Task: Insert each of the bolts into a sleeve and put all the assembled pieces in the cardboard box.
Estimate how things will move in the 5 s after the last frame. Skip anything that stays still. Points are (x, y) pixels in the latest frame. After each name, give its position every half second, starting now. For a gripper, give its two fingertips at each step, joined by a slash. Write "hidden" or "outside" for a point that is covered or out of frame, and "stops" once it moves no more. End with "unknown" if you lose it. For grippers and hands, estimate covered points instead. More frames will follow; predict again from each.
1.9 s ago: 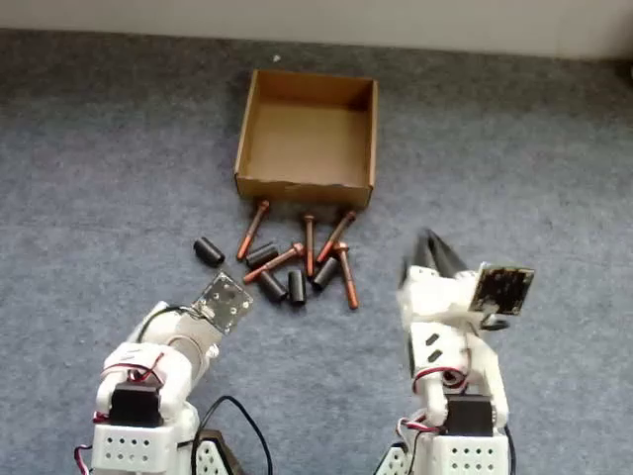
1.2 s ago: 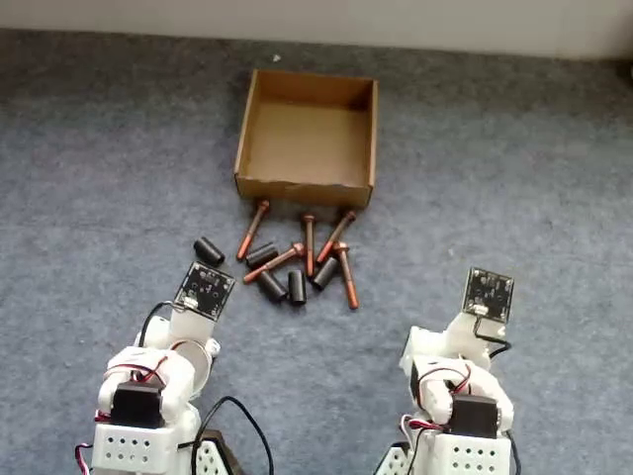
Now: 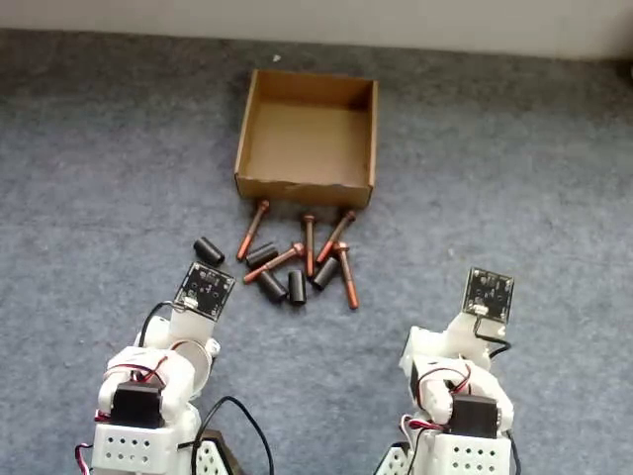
black sleeve: (325, 273) (325, 273) (325, 273) (325, 273) (325, 273) (325, 273) (325, 273) (325, 273) (324, 277) (322, 281) (320, 286)
left gripper: (188, 329)/(195, 332) (188, 329)/(195, 332) (184, 319)/(191, 322) (171, 313)/(178, 315) (161, 313)/(168, 315) stops
right gripper: (423, 338)/(431, 338) (423, 338)/(431, 338) (423, 339)/(431, 339) (430, 313)/(438, 311) (402, 294)/(412, 290) (334, 276)/(356, 268) (311, 273)/(340, 265) (308, 276)/(339, 269) (308, 281)/(337, 274) (308, 286)/(334, 280) (308, 291)/(331, 285)

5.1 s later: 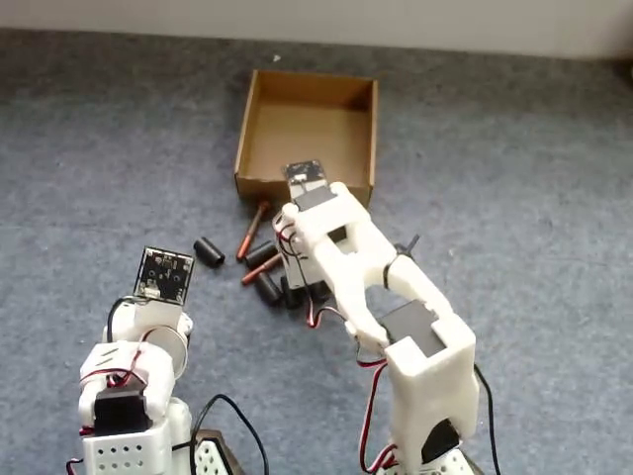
copper bolt: (253, 229) (253, 229) (253, 229) (253, 229) (253, 229) (253, 229) (253, 229) (246, 234) (243, 231) (245, 221) (246, 212)
black sleeve: (319, 287) hidden hidden (356, 274) (376, 263) (384, 257) (384, 257) (382, 260) (357, 268) (316, 280) (275, 292)
left gripper: (161, 313)/(168, 315) (161, 313)/(168, 315) (145, 296)/(164, 298) (140, 251)/(177, 255) (190, 217)/(226, 227) (228, 214)/(260, 226) (241, 216)/(268, 227) (245, 217)/(260, 224) (244, 214)/(257, 218) (240, 210)/(258, 213) (236, 207)/(259, 208)
right gripper: (308, 292)/(330, 286) (317, 288)/(339, 282) (326, 284)/(349, 277) (342, 276)/(366, 270) (362, 262)/(387, 260) (370, 255)/(395, 254) (370, 255)/(395, 254) (369, 258)/(393, 258) (344, 269)/(367, 263) (303, 286)/(325, 270) (262, 303)/(282, 277)

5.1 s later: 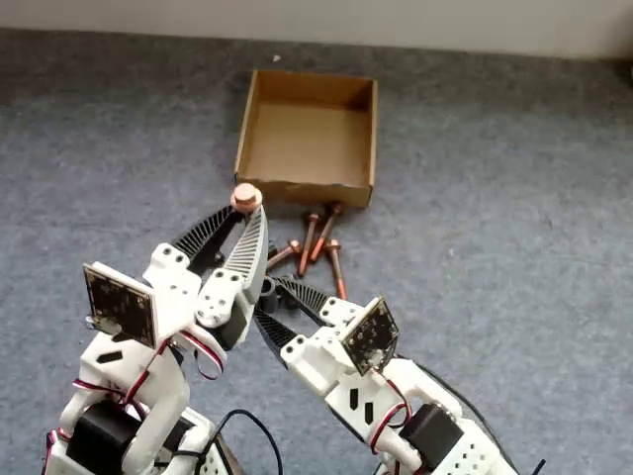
copper bolt: (246, 210) (258, 225) (270, 239) (271, 241) (284, 249) (316, 249) (326, 268) (330, 251) (319, 167) (328, 144) (328, 161)
black sleeve: (267, 295) (272, 289) (277, 284) (277, 280) (288, 264) (316, 252) (325, 272) (329, 257) (319, 171) (328, 147) (328, 161)
left gripper: (235, 206)/(259, 207) (247, 219)/(271, 222) (259, 233)/(283, 237) (260, 235)/(284, 238) (274, 242)/(297, 249) (275, 246)/(298, 265) (198, 248)/(211, 251) (173, 258)/(183, 258) stops
right gripper: (254, 307)/(274, 278) (260, 302)/(281, 273) (266, 297)/(288, 268) (266, 293)/(287, 264) (279, 278)/(299, 254) (298, 251)/(328, 241) (309, 268)/(338, 261) (311, 251)/(344, 243) (301, 169)/(332, 162) (313, 142)/(339, 138) (317, 143)/(342, 140)

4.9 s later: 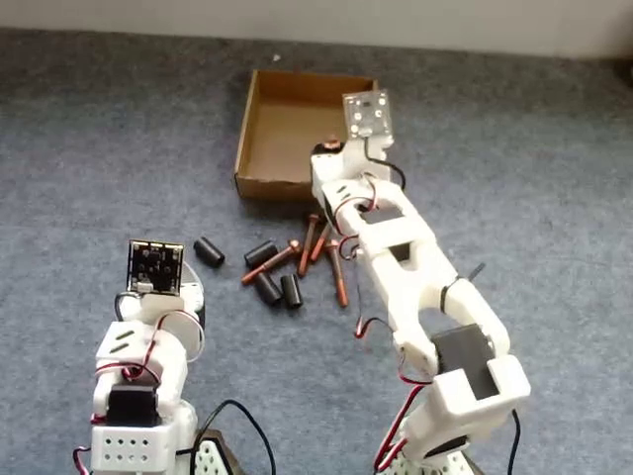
copper bolt: (331, 156) (316, 175) stops
black sleeve: (331, 155) (316, 176) stops
black sleeve: (291, 292) (291, 292) (291, 292) hidden hidden hidden (301, 282) (359, 276) (377, 265) (411, 254) (423, 251)
left gripper: (171, 260)/(182, 261) (171, 260)/(182, 261) (171, 260)/(182, 261) (171, 260)/(182, 261) (171, 260)/(182, 261) (168, 260)/(179, 261) (165, 260)/(176, 261) (165, 260)/(176, 261) (166, 257)/(176, 257) (172, 243)/(183, 244) (211, 240)/(233, 253)
right gripper: (316, 147)/(341, 143) (318, 145)/(345, 141) (306, 216)/(336, 206) (276, 284)/(308, 269) (280, 299)/(306, 291) (282, 296)/(303, 290) (292, 295)/(315, 285) (345, 290)/(372, 283) (362, 271)/(388, 270) (395, 256)/(421, 259) (407, 252)/(433, 258)

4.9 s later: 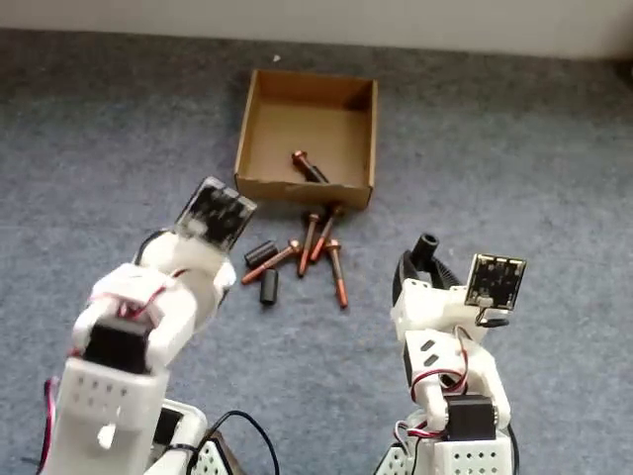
copper bolt: (272, 262) (272, 262) (272, 262) (272, 262) (273, 260) hidden hidden hidden hidden (236, 232) (246, 237)
black sleeve: (423, 251) (423, 251) (423, 251) (423, 251) (423, 251) (423, 251) (423, 251) (399, 256) (337, 268) (286, 280) (277, 287)
left gripper: (201, 240)/(222, 251) (253, 237)/(277, 257) (272, 242)/(290, 262) (274, 246)/(289, 263) (278, 248)/(288, 260) (275, 231)/(283, 238) (255, 229)/(264, 237) (239, 228)/(252, 234) (229, 225)/(249, 229) (224, 223)/(249, 225) (233, 226)/(260, 230)
right gripper: (407, 252)/(433, 258) (407, 252)/(433, 258) (407, 252)/(433, 258) (407, 252)/(433, 258) (407, 252)/(433, 258) (407, 252)/(433, 258) (407, 252)/(433, 258) (383, 259)/(409, 261) (323, 277)/(349, 267) (274, 293)/(298, 273) (266, 304)/(287, 280)

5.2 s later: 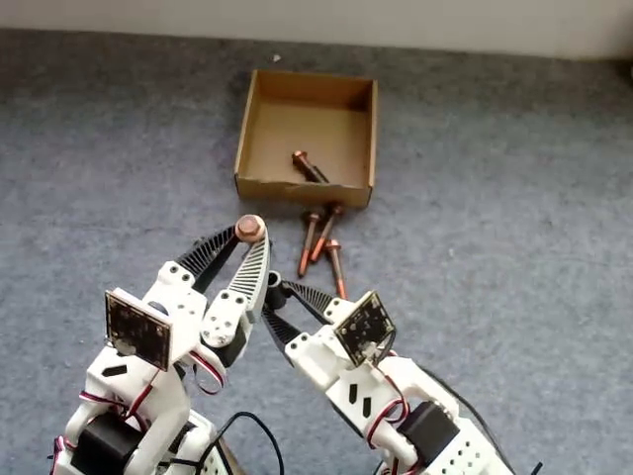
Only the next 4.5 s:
copper bolt: (250, 238) (272, 255) (269, 256) (269, 259) (275, 264) (290, 272) (328, 266) (343, 255) (334, 179) (334, 126)
black sleeve: (274, 290) hidden hidden (280, 283) (279, 279) (289, 275) (326, 266) (342, 255) (332, 179) (333, 125)
left gripper: (237, 228)/(265, 232) (260, 242)/(287, 249) (257, 243)/(284, 250) (253, 243)/(283, 252) (250, 242)/(287, 257) (239, 253)/(279, 270) (228, 248)/(243, 252) (188, 262)/(198, 264) (181, 267)/(191, 269) (179, 268)/(189, 270)
right gripper: (263, 308)/(283, 282) (265, 307)/(285, 281) (267, 303)/(287, 277) (270, 300)/(290, 272) (273, 296)/(292, 268) (282, 291)/(303, 264) (314, 274)/(338, 258) (327, 258)/(354, 250) (316, 180)/(345, 177) (320, 130)/(345, 126)

